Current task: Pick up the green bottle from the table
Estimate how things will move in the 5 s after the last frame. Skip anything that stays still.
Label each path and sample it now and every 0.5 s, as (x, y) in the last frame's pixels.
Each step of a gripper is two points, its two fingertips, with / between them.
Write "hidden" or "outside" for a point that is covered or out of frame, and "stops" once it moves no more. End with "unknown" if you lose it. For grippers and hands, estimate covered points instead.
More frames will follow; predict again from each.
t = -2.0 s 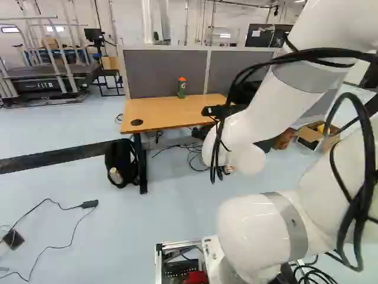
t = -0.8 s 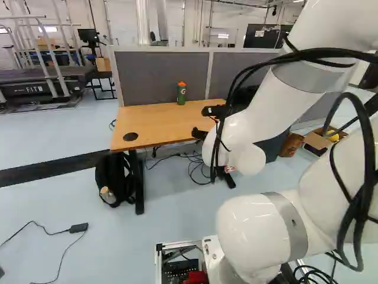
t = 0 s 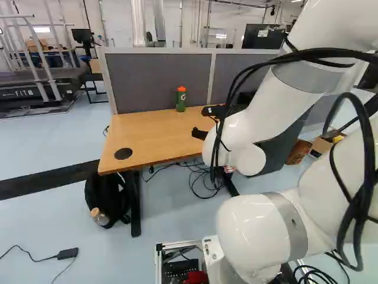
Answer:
green bottle with orange cap: (181, 99) (181, 103) (181, 108) (181, 112) stops
robot's right gripper: (194, 130)/(219, 130) (194, 130)/(219, 130) (194, 130)/(219, 130) (194, 130)/(219, 130) (191, 130)/(217, 129) (181, 128)/(205, 123) (179, 123)/(201, 118) (178, 120)/(199, 116) (177, 121)/(197, 116) (176, 117)/(195, 113) (173, 115)/(191, 111)

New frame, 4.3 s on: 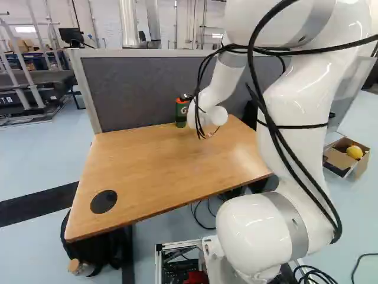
green bottle with orange cap: (181, 112) (181, 112) (181, 112) (181, 112) (183, 109) (184, 105) (188, 103) (193, 100) (196, 100) (199, 102) (202, 109)
robot's right gripper: (176, 119)/(196, 114) (174, 115)/(193, 111) (172, 114)/(189, 110) (178, 112)/(181, 111) (179, 108)/(180, 108) (180, 104)/(180, 104) (184, 102)/(184, 102) (188, 99)/(189, 99) (193, 97)/(193, 97) (193, 99)/(194, 99) (196, 106)/(196, 106)

